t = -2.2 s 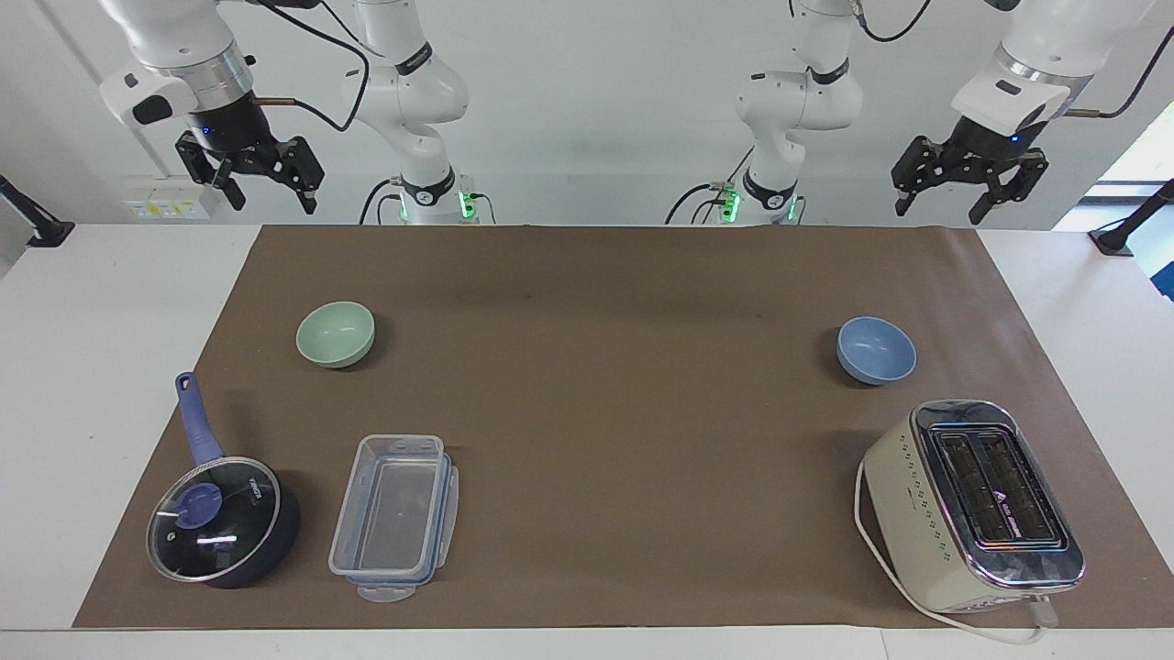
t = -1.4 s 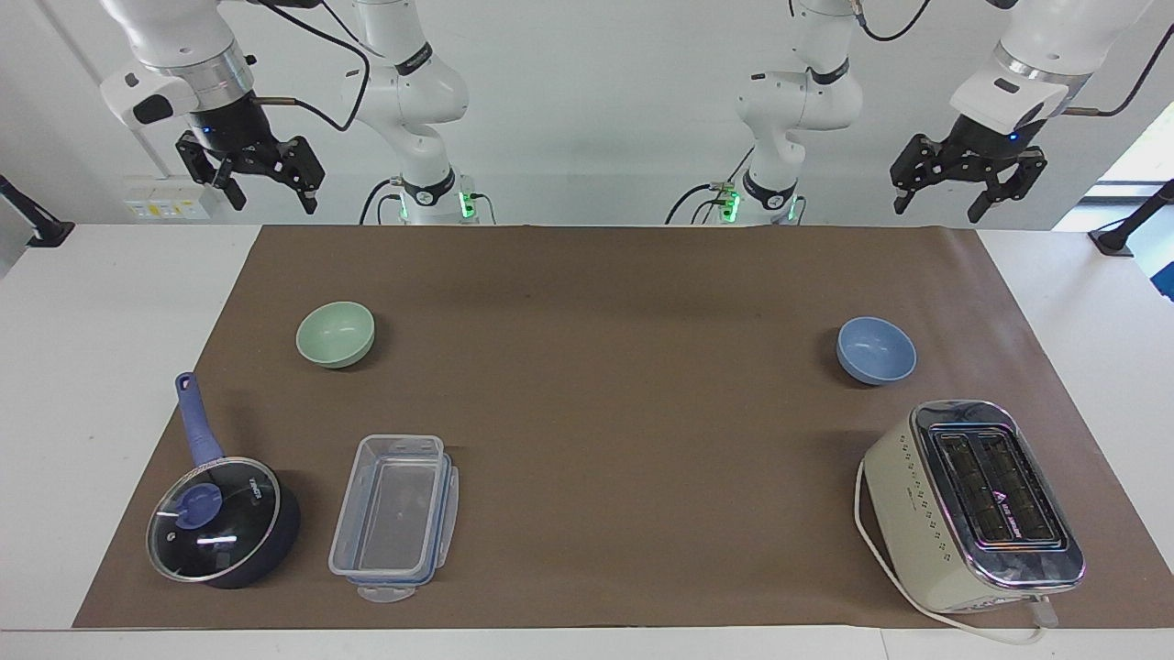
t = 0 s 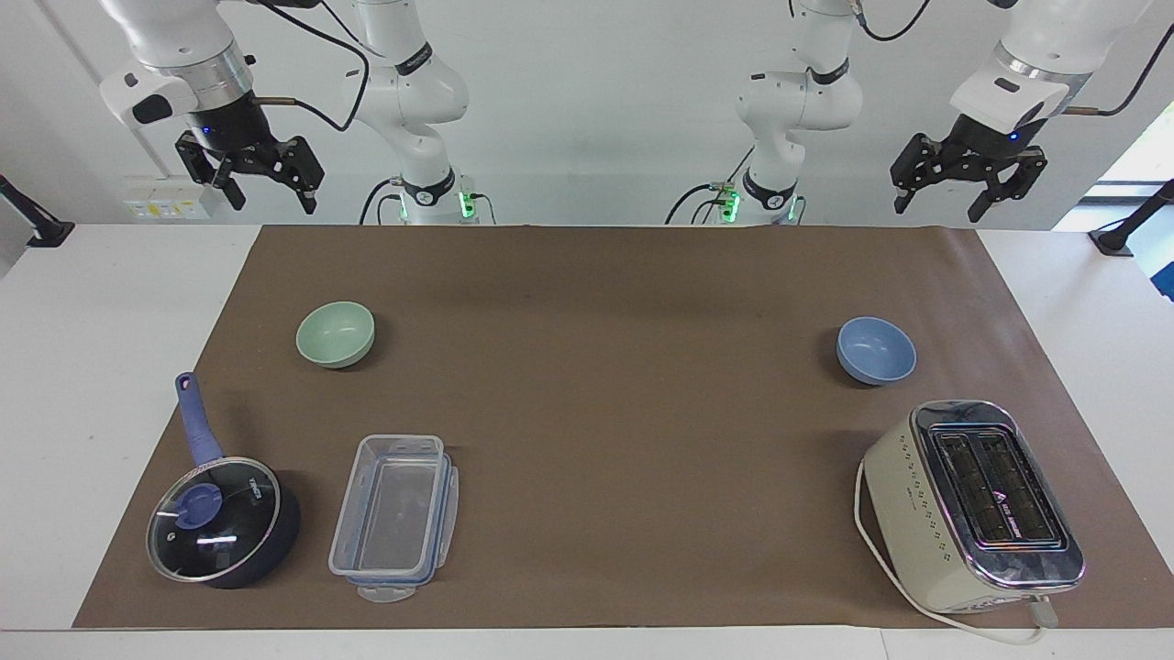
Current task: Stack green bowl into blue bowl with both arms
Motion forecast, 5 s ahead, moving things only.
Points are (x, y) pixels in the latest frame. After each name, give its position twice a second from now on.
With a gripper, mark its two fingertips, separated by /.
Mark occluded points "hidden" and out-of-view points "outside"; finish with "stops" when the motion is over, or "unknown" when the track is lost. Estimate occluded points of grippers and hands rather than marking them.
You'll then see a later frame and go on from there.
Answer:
right gripper: (899, 213)/(972, 222) (899, 213)/(972, 222) (900, 213)/(973, 222) (904, 215)/(976, 223) (912, 234)/(981, 239) (919, 267)/(984, 271) (912, 318)/(968, 323) (915, 343)/(967, 350) (906, 349)/(952, 356) (900, 359)/(925, 364) (907, 361)/(915, 364)

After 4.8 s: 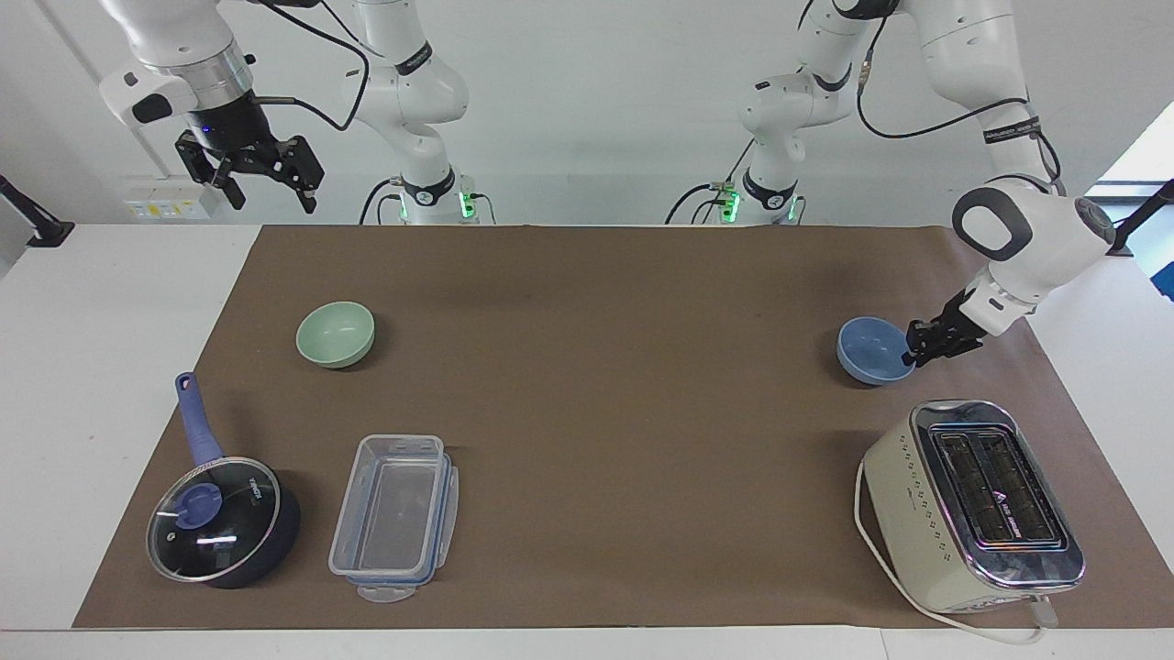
blue bowl: (877, 350) (883, 355) (869, 345) (801, 330) (705, 336) (644, 335) (635, 339) stops
left gripper: (238, 207)/(310, 213) (238, 207)/(310, 213) (238, 207)/(310, 213) (238, 207)/(310, 213) (238, 207)/(310, 213) (238, 207)/(310, 213) (238, 207)/(310, 213) (238, 207)/(310, 213) (238, 207)/(310, 213) (237, 205)/(310, 210) (240, 248)/(310, 249)
right gripper: (906, 361)/(915, 365) (909, 361)/(916, 362) (897, 351)/(905, 353) (830, 337)/(838, 339) (735, 338)/(742, 340) (675, 333)/(682, 335) (662, 339)/(677, 340) (661, 340)/(696, 341) (683, 323)/(740, 329) (790, 277)/(856, 288) (903, 224)/(979, 237)

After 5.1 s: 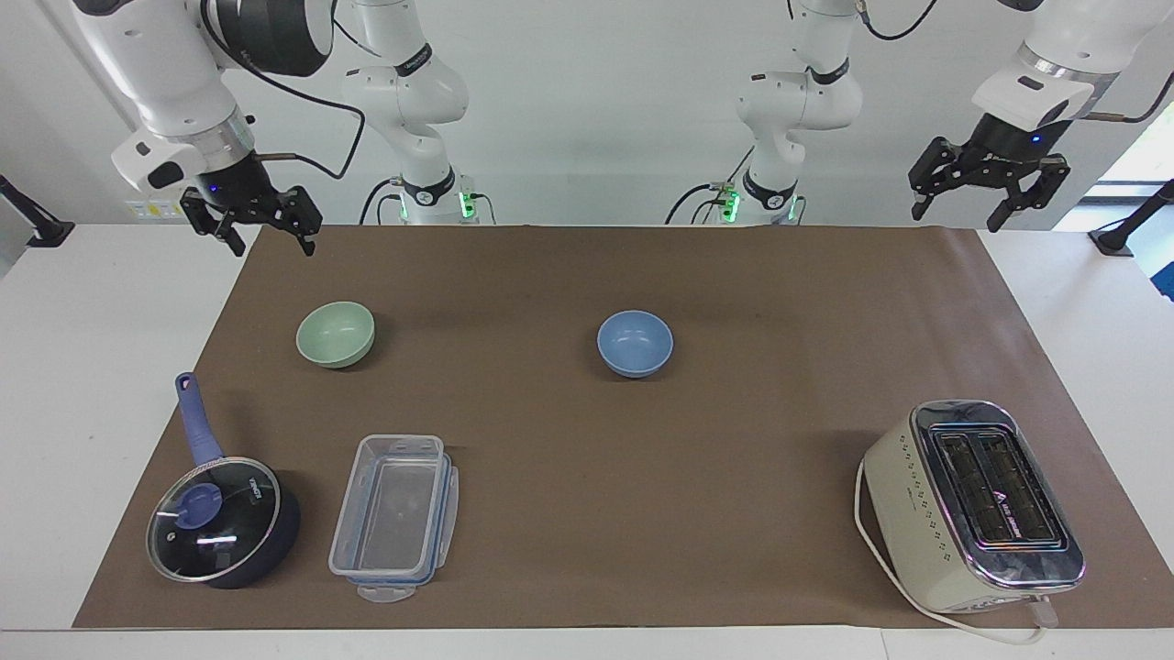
green bowl: (336, 334) (336, 334) (336, 334) (336, 334) (339, 334) (339, 337) (344, 332) (392, 330) (474, 326) (568, 321) (619, 325)
left gripper: (240, 253)/(310, 253) (248, 330)/(308, 325) (272, 341)/(326, 335) (272, 341)/(325, 335) (303, 339)/(310, 339) (301, 343)/(308, 343) (303, 341)/(311, 341) (350, 339)/(358, 339) (432, 333)/(439, 332) (524, 325)/(532, 323) (575, 326)/(582, 325)

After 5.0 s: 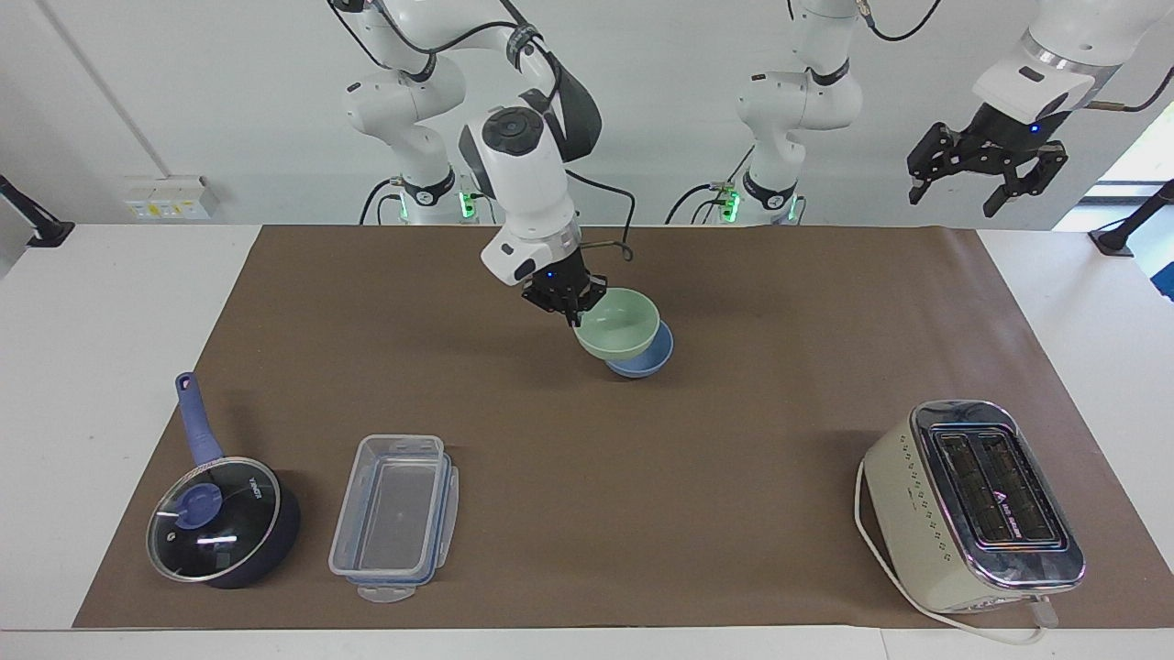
green bowl: (616, 325) (655, 331) (651, 339) (640, 339) stops
left gripper: (572, 326)/(580, 325) (613, 331)/(620, 331) (609, 339)/(616, 339) (600, 339)/(607, 337) (600, 339)/(607, 337) (594, 339)/(605, 339) (584, 339)/(616, 339) (524, 332)/(583, 335) (434, 323)/(496, 329) (363, 288)/(426, 295) (302, 242)/(367, 247)

